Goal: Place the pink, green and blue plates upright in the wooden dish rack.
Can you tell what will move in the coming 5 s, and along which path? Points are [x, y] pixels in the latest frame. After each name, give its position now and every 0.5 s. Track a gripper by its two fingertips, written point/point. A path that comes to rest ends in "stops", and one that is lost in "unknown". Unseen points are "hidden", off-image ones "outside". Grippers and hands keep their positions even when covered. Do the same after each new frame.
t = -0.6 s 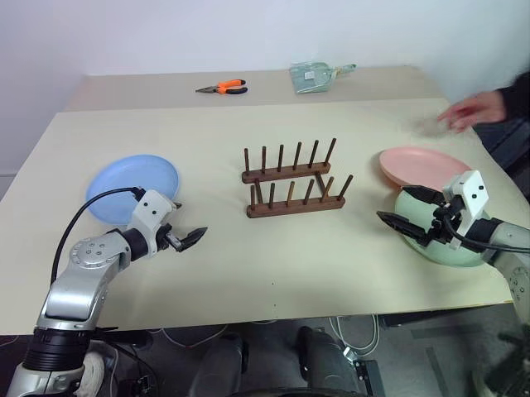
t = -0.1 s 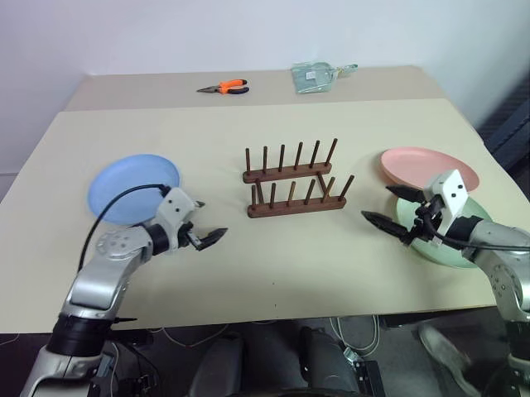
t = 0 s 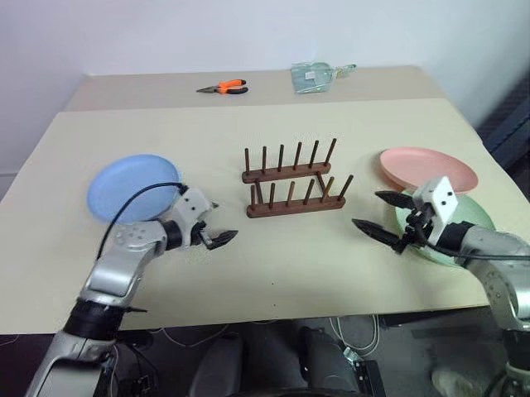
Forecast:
wooden dish rack: [295, 182] [299, 193] [302, 202] [299, 199] [300, 182] [296, 178] stops
pink plate: [428, 171] [428, 171] [427, 171] [422, 170] [422, 170] [422, 170] [421, 144] [404, 70] [360, 130] [343, 149] [340, 148]
green plate: [446, 227] [446, 227] [445, 226] [441, 225] [441, 225] [441, 225] [441, 225] [442, 226] [446, 227] [439, 223] [403, 193]
left gripper: [238, 232]/[219, 205] [258, 237]/[243, 216] [267, 245]/[258, 228] [248, 253]/[241, 239] [279, 231]/[268, 224] [274, 232]/[264, 216] [294, 236]/[284, 219] [288, 239]/[278, 222] [287, 239]/[277, 223] [289, 244]/[279, 227] [289, 247]/[280, 230]
right gripper: [351, 219]/[374, 193] [348, 239]/[372, 211] [346, 255]/[366, 230] [347, 243]/[350, 239] [351, 210]/[359, 200] [403, 193]/[421, 164] [427, 170]/[432, 165] [389, 105]/[397, 104] [364, 132]/[381, 127] [384, 193]/[412, 178] [374, 197]/[399, 182]

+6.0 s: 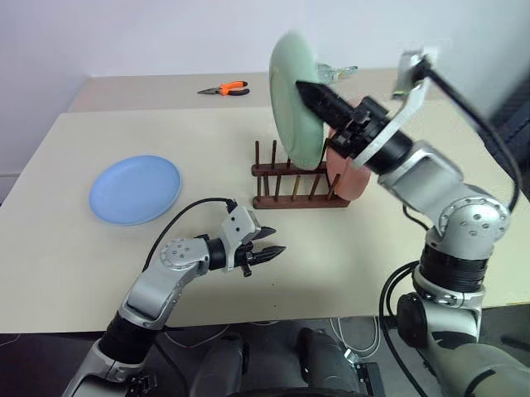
pink plate: [348, 149] [344, 149] [340, 148] [343, 148] [341, 147] stops
green plate: [296, 101] [299, 128] [301, 149] [305, 150] [302, 149] stops
blue plate: [134, 190] [130, 192] [125, 194] [129, 192] [174, 148] [212, 119] [221, 107] [225, 68] [252, 119] [258, 141] [257, 151]
left gripper: [287, 247]/[277, 231] [274, 231]/[257, 212] [258, 213]/[234, 189] [138, 214]/[132, 202] [142, 158]/[138, 151] [155, 100]/[148, 97] [150, 92]/[137, 95] [173, 179]/[144, 171] [209, 200]/[184, 188] [213, 205]/[188, 193] [219, 219]/[197, 204]
right gripper: [296, 82]/[303, 81] [306, 72]/[324, 65] [319, 53]/[350, 38] [264, 132]/[292, 87] [238, 187]/[249, 136] [225, 194]/[225, 163] [217, 154]/[220, 148] [213, 73]/[237, 73] [243, 95]/[259, 98] [249, 108]/[263, 110] [311, 159]/[326, 145]

